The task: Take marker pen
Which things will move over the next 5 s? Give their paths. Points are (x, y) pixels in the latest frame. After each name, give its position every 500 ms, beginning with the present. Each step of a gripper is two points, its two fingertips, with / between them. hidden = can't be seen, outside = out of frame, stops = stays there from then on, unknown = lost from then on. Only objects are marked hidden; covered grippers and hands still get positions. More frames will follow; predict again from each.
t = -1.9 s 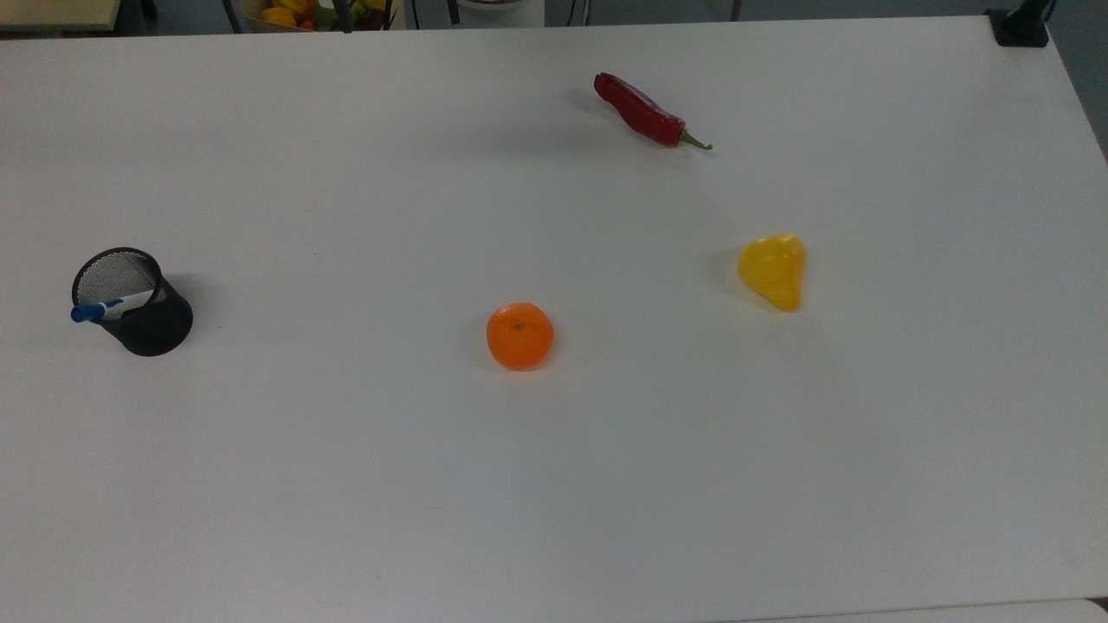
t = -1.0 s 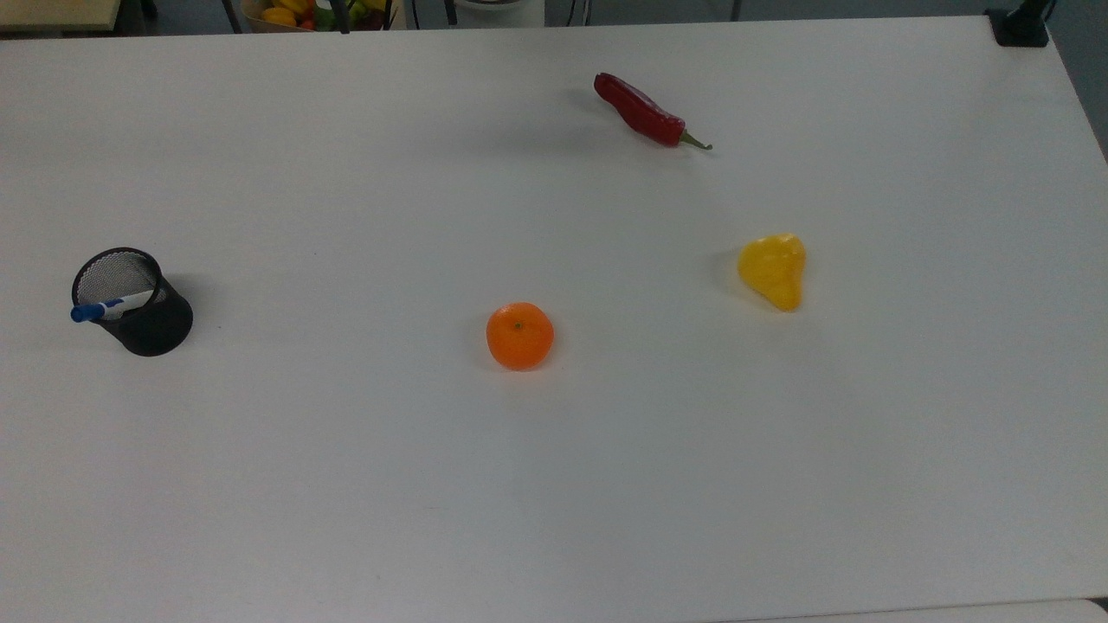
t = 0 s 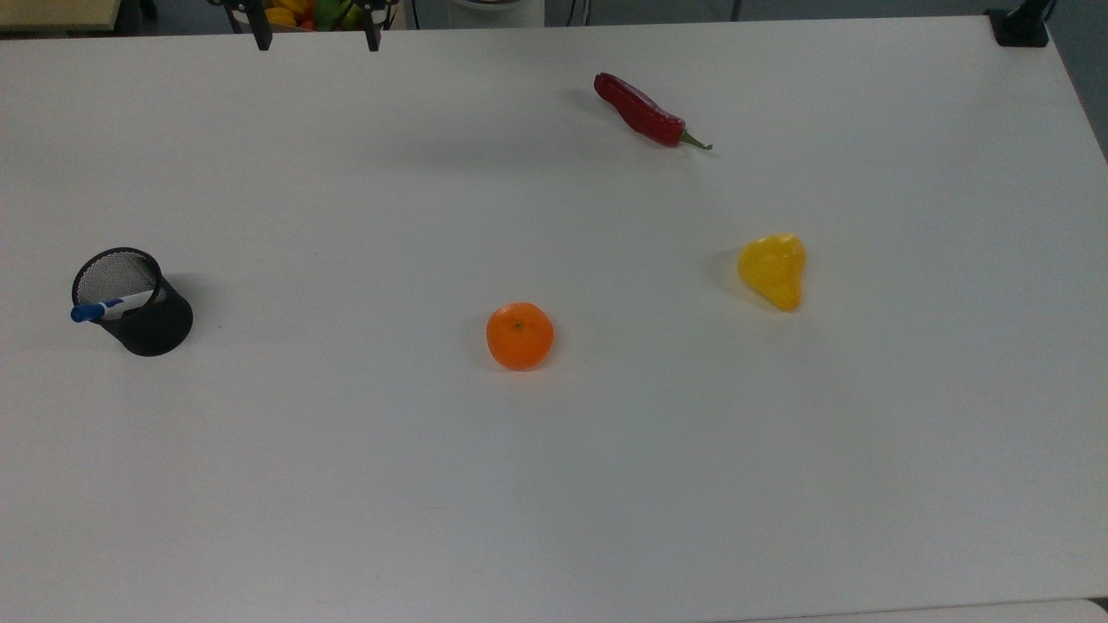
blue and white marker pen: (121, 305) (121, 305) (121, 305) (121, 305) (121, 305) (121, 305) (121, 305) (99, 289) (29, 233) (12, 159) (162, 102)
gripper: (269, 48)/(369, 49) (180, 97)/(280, 111) (60, 129)/(157, 157) (26, 200)/(113, 233) (28, 266)/(106, 302) (41, 302)/(106, 333) (67, 325)/(99, 340) (70, 330)/(84, 337) outside outside (109, 118)/(127, 124)

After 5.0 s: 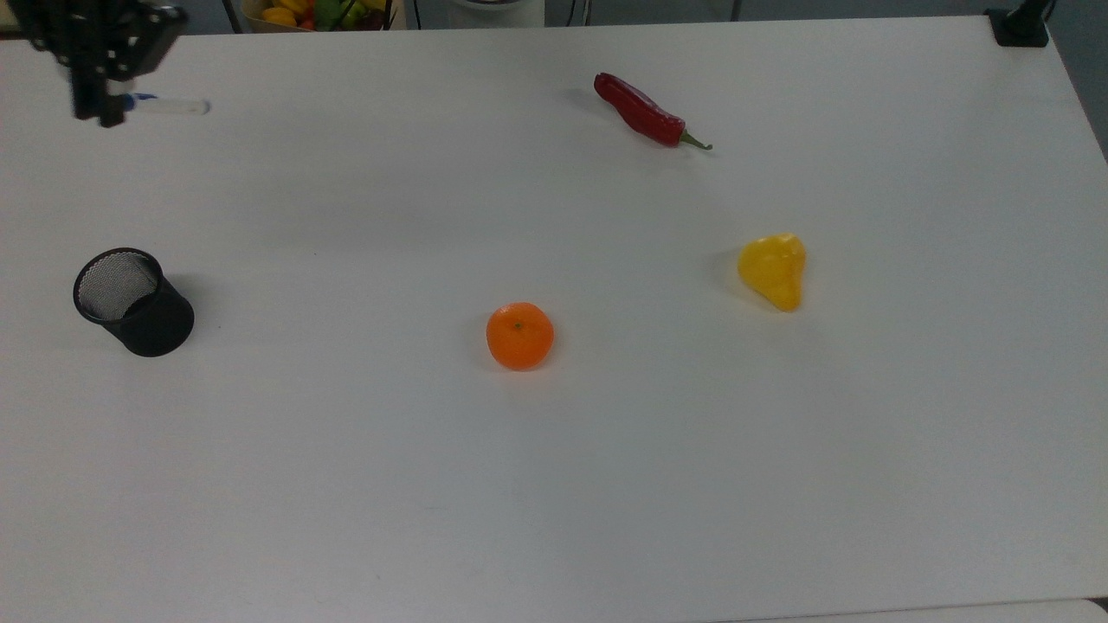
blue and white marker pen: (151, 104) (336, 85) (474, 105) (527, 155) (554, 203) (569, 224) stops
gripper: (91, 117)/(109, 123) (323, 135)/(338, 137) (474, 160)/(488, 160) (530, 215)/(543, 214) (556, 265)/(568, 264) (570, 278)/(588, 276) (543, 274)/(615, 268) (542, 274)/(616, 268) (507, 163)/(590, 159) (422, 5)/(512, 8) outside

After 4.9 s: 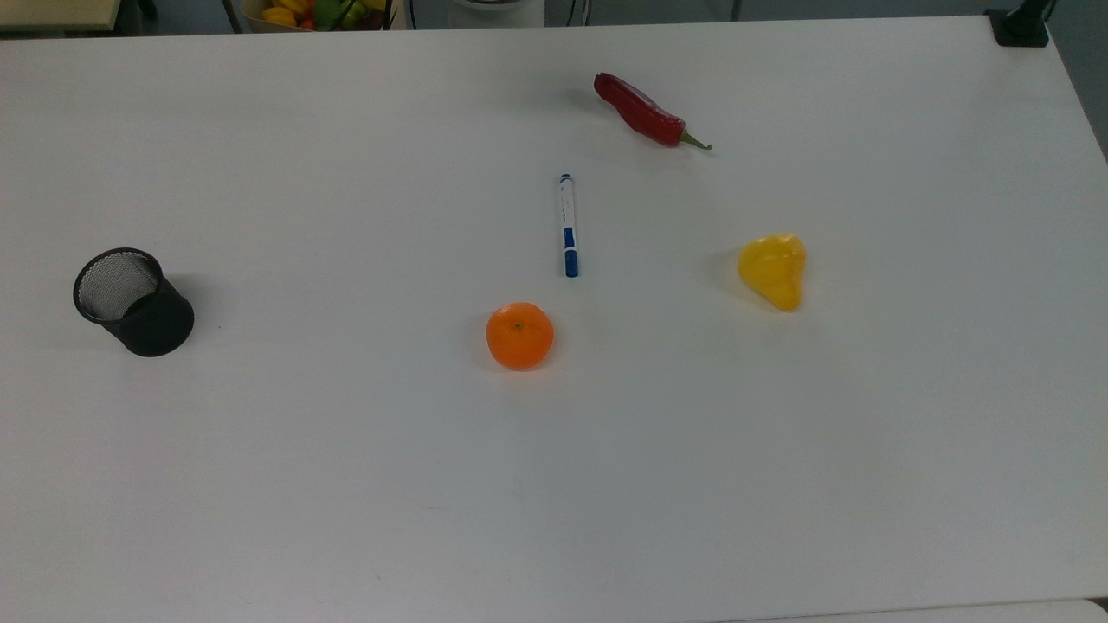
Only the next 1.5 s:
gripper: outside (336, 9)/(432, 12) (355, 34)/(451, 35) (367, 35)/(463, 35)

